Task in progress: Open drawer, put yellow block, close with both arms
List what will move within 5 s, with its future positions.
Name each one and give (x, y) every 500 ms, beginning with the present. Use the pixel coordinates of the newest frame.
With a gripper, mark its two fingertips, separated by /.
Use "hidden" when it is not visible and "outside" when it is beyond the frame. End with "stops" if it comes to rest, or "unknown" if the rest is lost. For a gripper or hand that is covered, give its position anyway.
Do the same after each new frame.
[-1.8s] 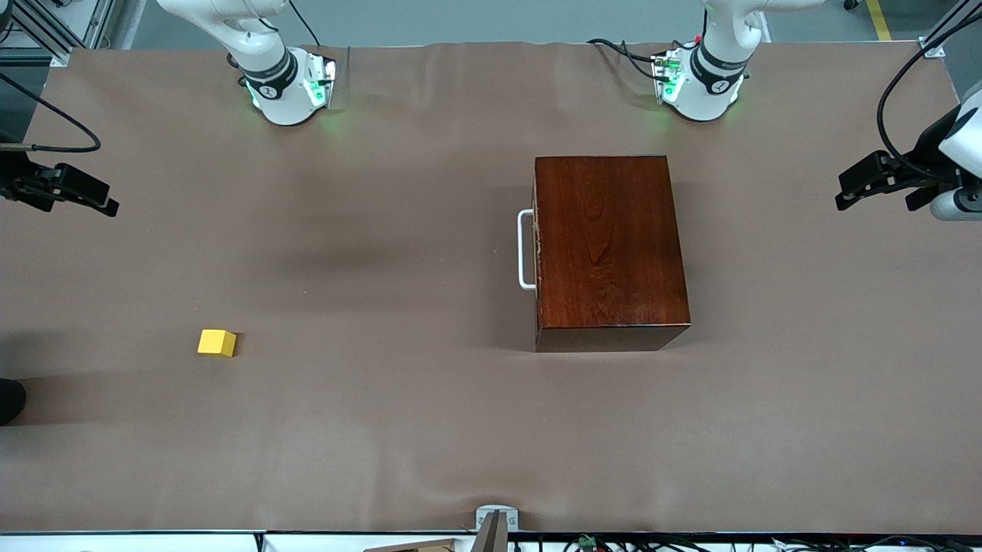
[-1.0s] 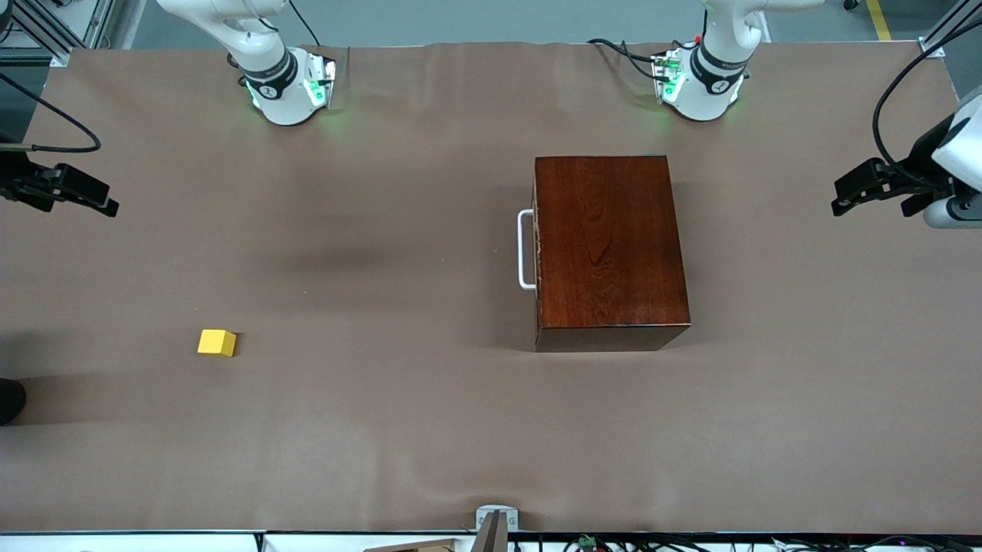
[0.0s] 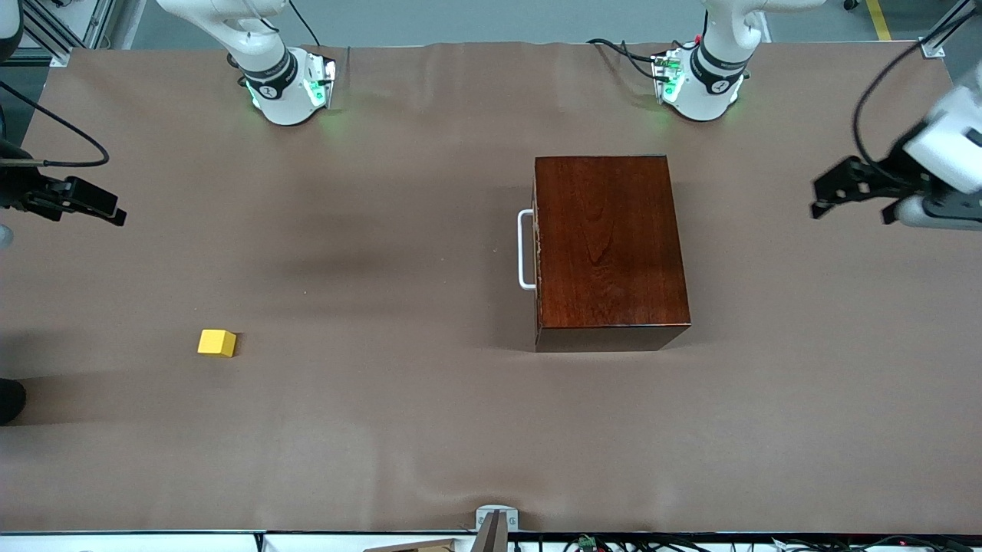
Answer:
wooden drawer with white handle: (598, 251) (598, 251) (598, 251) (598, 251) (598, 251) (598, 251) (598, 251) (598, 251) (598, 251) (598, 251) (578, 251)
robot's left gripper: (816, 214)/(882, 218) (653, 184)/(717, 187) (530, 193)/(587, 187) (484, 222)/(536, 216) (470, 243)/(517, 235) (471, 243)/(515, 236) (482, 247)/(526, 240) (483, 251)/(526, 244) (480, 256)/(522, 250) (476, 257)/(518, 251) (456, 257)/(498, 253)
robot's right gripper: (63, 215)/(122, 220) (69, 220)/(126, 224) (80, 227)/(136, 231) (101, 245)/(156, 249) (111, 263)/(164, 267) (114, 268)/(165, 274) (135, 287)/(183, 293) (141, 309)/(188, 315) (156, 317)/(201, 321) (163, 335)/(206, 333) (178, 340)/(219, 344)

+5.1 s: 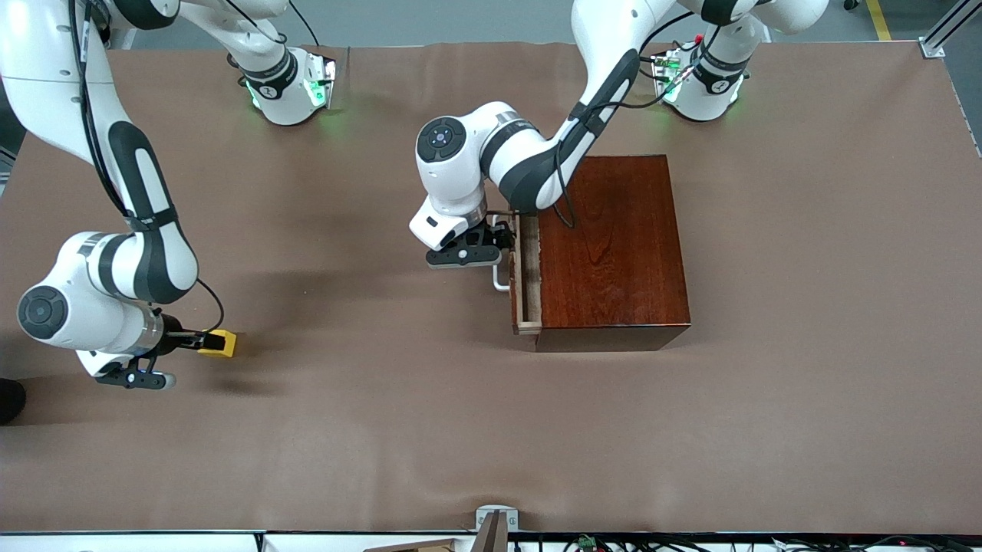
yellow block: (218, 343) (218, 343) (218, 343) (217, 343) (216, 341) (211, 332) (198, 325) (205, 313) (220, 298) (285, 278) (345, 267)
wooden drawer with white handle: (575, 251) (561, 251) (552, 251) (542, 251) stops
robot's left gripper: (453, 256)/(496, 254) (439, 257)/(482, 255) (427, 256)/(470, 255) (402, 248)/(446, 250) (404, 251)/(448, 252) (401, 259)/(447, 256) (458, 239)/(508, 224) (648, 216)/(709, 220) (775, 211)/(837, 214) (805, 212)/(868, 211) (828, 216)/(892, 218)
robot's right gripper: (179, 341)/(220, 345) (188, 340)/(227, 344) (193, 342)/(232, 345) (204, 344)/(227, 346) (204, 344)/(227, 346) (203, 328)/(226, 331) (189, 326)/(214, 328) (187, 317)/(213, 319) (207, 301)/(235, 299) (268, 285)/(297, 272) (333, 265)/(357, 243)

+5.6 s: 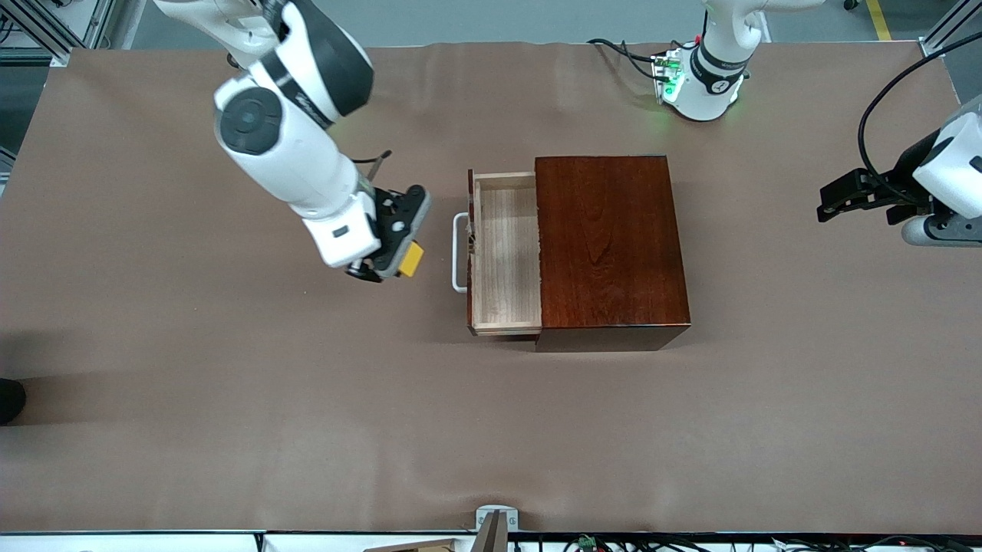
yellow block: (408, 259) (454, 255) (486, 253) (497, 254) stops
robot's left gripper: (822, 216)/(887, 218) (820, 217)/(884, 219) (819, 217)/(883, 219) (819, 218)/(883, 220) (819, 218)/(883, 220) (819, 218)/(883, 220) (818, 219)/(881, 221) (817, 219)/(880, 221) (816, 227)/(879, 229) (813, 232)/(880, 234) (768, 226)/(833, 233)
robot's right gripper: (397, 272)/(411, 245) (448, 268)/(452, 240) (489, 263)/(488, 237) (500, 266)/(498, 241) (499, 268)/(497, 244) (506, 269)/(502, 240) (508, 275)/(504, 235) (500, 274)/(502, 233) (465, 274)/(479, 232) (389, 287)/(418, 243) (280, 308)/(324, 266)

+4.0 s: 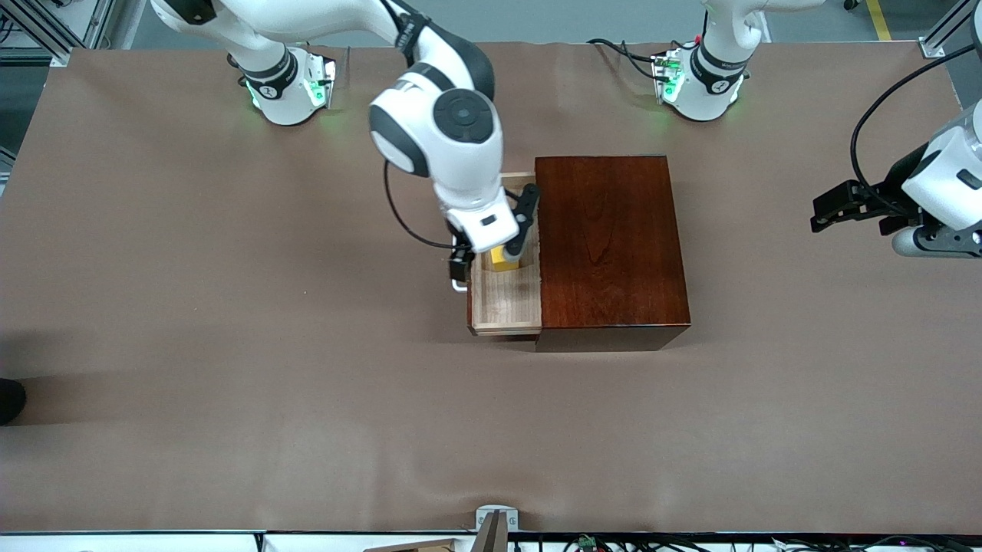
wooden drawer with white handle: (534, 251) (534, 251) (534, 251) (534, 251) (534, 251) (534, 251) (534, 251) (534, 251) (534, 251) (548, 251) (584, 251)
robot's left gripper: (816, 227)/(879, 229) (813, 232)/(880, 234) (768, 226)/(833, 233) (645, 197)/(704, 215) (522, 164)/(566, 197) (436, 175)/(448, 219) (437, 214)/(437, 256) (450, 231)/(452, 272) (460, 237)/(460, 277) (474, 234)/(474, 275) (514, 232)/(515, 274)
robot's right gripper: (465, 274)/(479, 232) (389, 287)/(418, 243) (280, 308)/(324, 266) (199, 294)/(251, 259) (99, 259)/(159, 234) (79, 207)/(142, 193) (61, 190)/(123, 184) (50, 198)/(113, 194) (57, 194)/(119, 195) (52, 197)/(113, 197) (45, 199)/(107, 200)

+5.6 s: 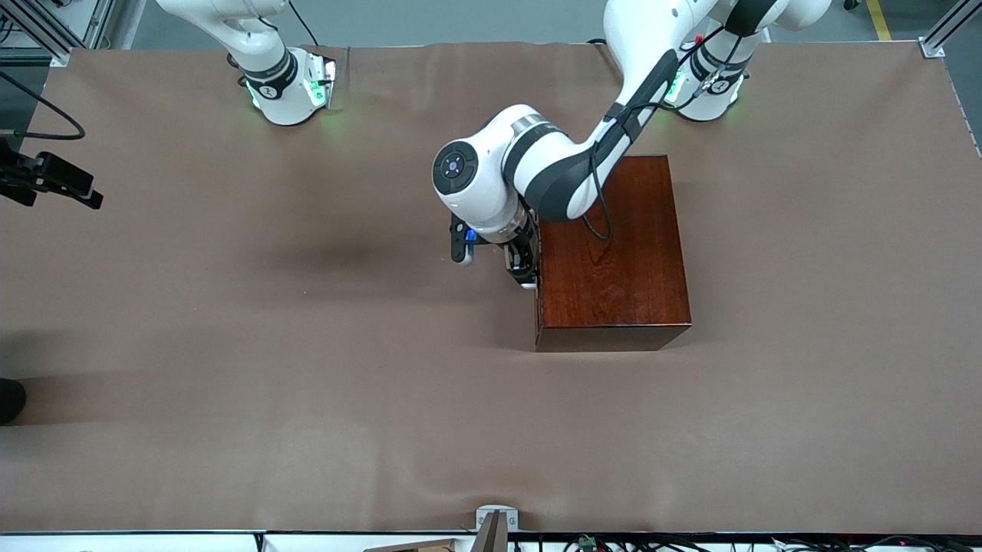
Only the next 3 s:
robot's left gripper: (532, 230)/(533, 272) (507, 242)/(519, 282) (534, 248)/(575, 283) (712, 257)/(779, 278) (823, 243)/(893, 251) (825, 228)/(893, 232) (823, 215)/(890, 218)

